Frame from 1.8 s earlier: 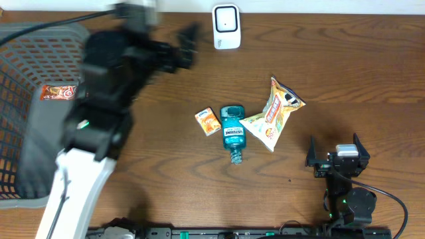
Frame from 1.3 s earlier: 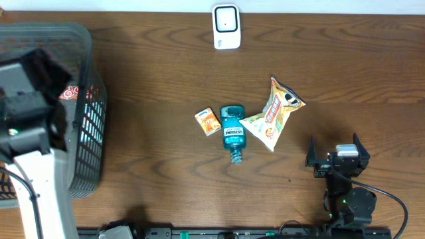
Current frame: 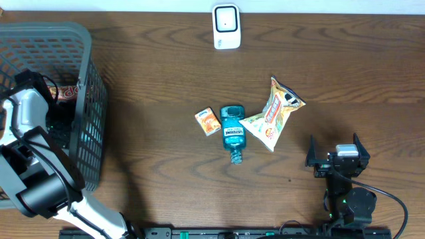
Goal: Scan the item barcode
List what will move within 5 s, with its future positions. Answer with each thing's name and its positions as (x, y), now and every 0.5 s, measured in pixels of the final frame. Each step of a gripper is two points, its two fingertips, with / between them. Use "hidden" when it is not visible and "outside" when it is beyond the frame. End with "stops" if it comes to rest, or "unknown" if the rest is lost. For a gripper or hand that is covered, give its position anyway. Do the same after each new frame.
light teal wipes packet: hidden hidden (39, 106) (44, 72) (110, 78) (175, 97) (191, 117) (205, 117) (201, 117) stops
small orange box: (208, 121) (208, 121) (208, 121) (208, 121) (208, 121) (208, 122) (211, 124) (220, 131) stops
robot's left gripper: (79, 144)/(88, 118) (84, 130)/(84, 129) (37, 117)/(37, 115) (33, 80)/(33, 78) (143, 80)/(144, 79) (172, 105)/(173, 104) (183, 121)/(184, 120) (191, 123)/(203, 115) (163, 82)/(194, 63) (40, 80)/(72, 44) (2, 125)/(16, 87)

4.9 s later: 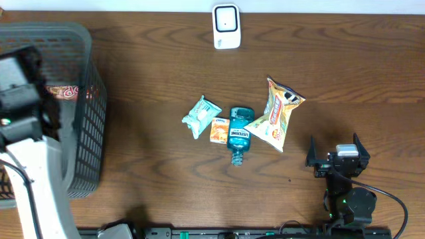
grey plastic basket: (48, 113) (48, 113) (48, 113) (48, 113) (48, 111) (48, 106) (48, 106) (48, 106) (48, 106) (48, 104) (49, 100)
robot's left gripper: outside/(12, 83) (27, 121)/(44, 90) (41, 113)/(62, 89) (37, 97)/(65, 80) (39, 94)/(67, 80) (41, 93)/(66, 81) (63, 99)/(64, 98) (56, 114)/(57, 113) (69, 94)/(70, 94) (62, 83)/(63, 83) (59, 72)/(60, 72)

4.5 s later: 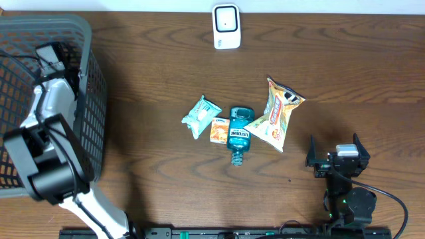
grey plastic basket: (48, 104) (49, 100) (49, 96) stops
red candy bar: hidden hidden (66, 82) hidden hidden (72, 102) (71, 103) (64, 103) (35, 94) (40, 80) (105, 78)
robot's left gripper: (62, 83)/(63, 83) (59, 72)/(60, 72) (76, 79)/(77, 79) (72, 98)/(73, 97) (54, 112)/(72, 94) (57, 127)/(64, 98) (57, 124)/(65, 96) (60, 110)/(60, 109) (5, 84)/(6, 83) (11, 62)/(12, 60) (106, 67)/(107, 66)

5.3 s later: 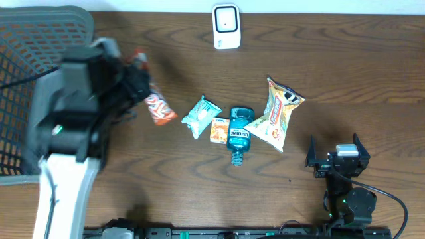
red candy bar: (150, 88) (185, 123) (199, 127) (214, 131) (217, 131) (212, 128) stops
light teal wipes packet: (201, 117) (201, 117) (222, 107) (242, 96) (250, 92) stops
small orange box: (220, 131) (220, 131) (231, 128) (243, 125) (247, 123) stops
blue Listerine bottle: (240, 134) (240, 134) (248, 137) (256, 141) (259, 142) stops
yellow snack bag: (277, 115) (277, 115) (283, 118) (289, 120) stops
robot's left gripper: (151, 76)/(152, 75) (181, 123)/(182, 122) (191, 121)/(192, 120) (224, 119)/(225, 119) (199, 118)/(227, 121) (177, 22)/(220, 20) outside/(185, 13) (107, 39)/(161, 56) (51, 95)/(112, 103) (58, 142)/(123, 157) (40, 195)/(114, 207)

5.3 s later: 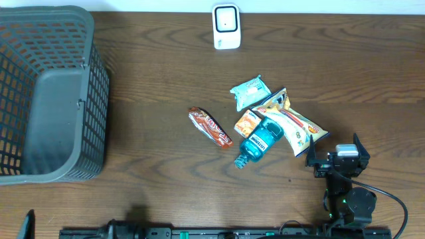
red candy bar: (211, 127) (211, 127) (211, 127) (211, 127) (211, 127) (211, 127) (211, 127) (210, 128) (209, 131) (207, 135) (207, 137)
robot's left gripper: (36, 209)/(112, 219) outside/(17, 212) outside/(29, 164) (35, 148)/(77, 130) (60, 141)/(94, 125) (81, 127)/(122, 124) (104, 127)/(146, 135) (111, 133)/(150, 140) (115, 138)/(152, 145) (120, 149)/(155, 154) (120, 149)/(155, 155)
robot's right gripper: (313, 136)/(351, 134) (313, 136)/(351, 134) (311, 133)/(344, 136) (288, 144)/(301, 140) (281, 149)/(298, 142) (242, 130)/(271, 119) (212, 143)/(239, 126) (211, 155)/(226, 133) (221, 145)/(226, 136) (227, 142)/(227, 142) (217, 156)/(217, 156)

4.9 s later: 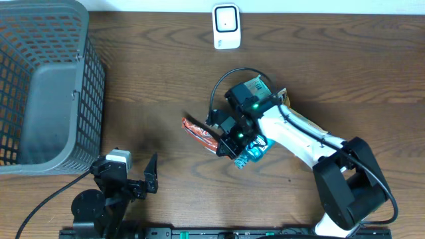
red candy bar: (206, 137) (210, 134) (214, 131) (215, 130) (216, 131) (215, 132) (215, 134) (213, 133) (226, 114) (241, 123) (248, 138)
robot's right gripper: (218, 154)/(218, 154) (209, 154)/(209, 154) (225, 150)/(227, 149) (215, 147)/(236, 128) (203, 137)/(218, 114) (204, 133)/(216, 113) (206, 133)/(210, 127) (206, 129)/(206, 129) (218, 99)/(218, 99) (237, 109)/(237, 109) (246, 139)/(246, 139)

